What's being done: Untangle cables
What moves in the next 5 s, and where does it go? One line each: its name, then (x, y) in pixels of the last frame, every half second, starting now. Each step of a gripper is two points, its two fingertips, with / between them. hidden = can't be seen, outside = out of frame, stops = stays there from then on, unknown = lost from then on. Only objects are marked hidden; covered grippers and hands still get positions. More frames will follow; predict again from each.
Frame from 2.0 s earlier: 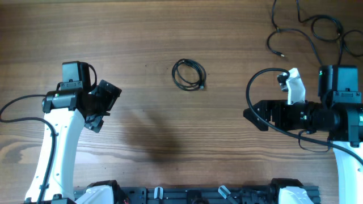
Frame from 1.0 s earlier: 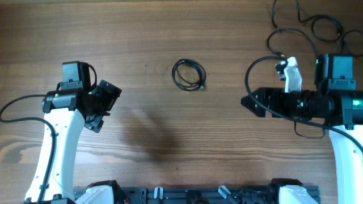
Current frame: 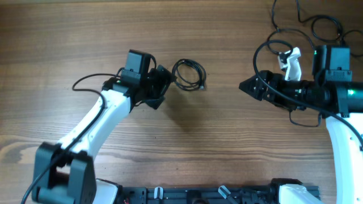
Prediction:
coiled black cable: (189, 75) (189, 75) (189, 75) (189, 75) (188, 80) (189, 89) (197, 89) (205, 89) (218, 85) (201, 77) (203, 64)
robot's left gripper: (164, 97)/(175, 77) (172, 92)/(179, 81) (171, 89)/(178, 78) (174, 83)/(178, 77) (178, 84)/(178, 84) (167, 98)/(167, 98) (160, 119)/(160, 119) (183, 98)/(183, 98) (200, 72)/(200, 72) (167, 65)/(167, 65) (172, 41)/(172, 41)
robot's right gripper: (241, 86)/(261, 94) (240, 91)/(260, 100) (240, 93)/(260, 101) (240, 94)/(260, 101) (244, 100)/(267, 106) (244, 99)/(268, 106) (244, 98)/(268, 103) (241, 92)/(262, 96) (236, 87)/(251, 87) (264, 83)/(283, 91) (224, 78)/(240, 76)

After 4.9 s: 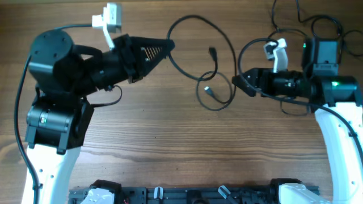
coiled black cable: (206, 65) (191, 60) (186, 65) (195, 77) (202, 84) (203, 84) (199, 79) (201, 80) (247, 64) (298, 69) (307, 79)
robot's left gripper: (172, 44)/(172, 44) (160, 35)/(160, 35) (158, 35)/(158, 35) (176, 58)/(176, 58) (196, 71)/(196, 71) (196, 58)/(196, 58) (178, 44)/(178, 44) (182, 48)/(182, 48) (179, 62)/(183, 36) (166, 75)/(180, 54) (167, 82)/(189, 67)
robot's right gripper: (233, 80)/(248, 79) (260, 81)/(263, 82) (214, 79)/(226, 83) (209, 79)/(222, 83) (218, 89)/(233, 93) (211, 74)/(229, 75) (203, 65)/(218, 57) (207, 59)/(213, 56) (248, 40)/(248, 40) outside (340, 44)/(340, 45)

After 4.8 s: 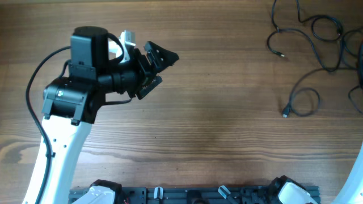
coiled black cable: (320, 86) (280, 64) (273, 62) (272, 63) (270, 64) (264, 68) (258, 72) (252, 75) (247, 78) (244, 81) (245, 83)
robot's left gripper: (162, 78)/(177, 57) (191, 89)/(216, 85) (215, 90)/(237, 98) (202, 72)/(204, 72) (201, 74)/(225, 74) (218, 68)/(232, 73) (220, 79)/(220, 79) (220, 75)/(220, 75) (224, 88)/(225, 88) (224, 86)/(224, 86) (227, 88)/(227, 88)
robot's right gripper: outside (316, 35)/(316, 35) (305, 36)/(305, 36) (305, 38)/(305, 38) (305, 52)/(305, 52) (288, 51)/(288, 52) (303, 45)/(306, 68) (240, 98)/(260, 95) (233, 88)/(249, 86) (231, 96)/(246, 94) (229, 103)/(239, 102)

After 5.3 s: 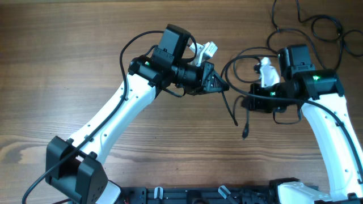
coiled black cable: (245, 84) (237, 88) (229, 91) (228, 96) (236, 97) (283, 87) (311, 106) (332, 136) (331, 128) (329, 123) (331, 127)
robot's left gripper: (228, 88)/(228, 88) (198, 88)/(199, 87) (201, 98)/(201, 98) (212, 109)/(212, 109) (218, 116)/(218, 116) (194, 106)/(220, 102) (192, 105)/(218, 100) stops
robot's right gripper: (242, 104)/(243, 104) (275, 104)/(292, 115) (244, 76)/(267, 92) (230, 67)/(243, 82) (235, 74)/(236, 75) (293, 49)/(293, 49) outside outside (353, 107)/(353, 107) (326, 81)/(337, 100) (323, 92)/(345, 114)

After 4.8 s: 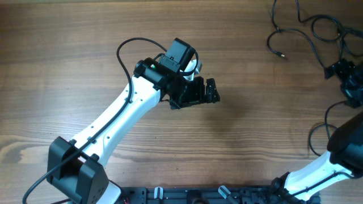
coiled black cable: (330, 126) (332, 129) (332, 129) (332, 129) (328, 128) (319, 105) (315, 96) (315, 96) (315, 96) (315, 95) (314, 91)
robot's right gripper: (327, 80)/(346, 103) (315, 111)/(337, 132) (303, 121)/(315, 136) (305, 114)/(322, 135) (311, 114)/(311, 114) (281, 75)/(281, 76) (317, 68)/(327, 89) (359, 81)/outside (355, 95)/outside outside (341, 68)/(355, 86)

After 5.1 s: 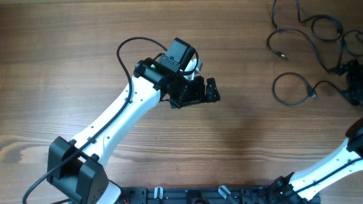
robot's left gripper: (193, 103)/(219, 99) (193, 103)/(219, 98) (193, 102)/(219, 98) (194, 101)/(220, 97) (185, 92)/(210, 84) (155, 83)/(177, 67) stops
robot's right gripper: (331, 70)/(340, 91) (297, 83)/(306, 95) (303, 100)/(303, 100) (306, 98)/(308, 100) (297, 85)/(317, 99) (275, 124)/(310, 125) (272, 129)/(306, 130) (274, 129)/(308, 130) (251, 115)/(282, 103) (251, 109)/(283, 98) (259, 105)/(290, 102)

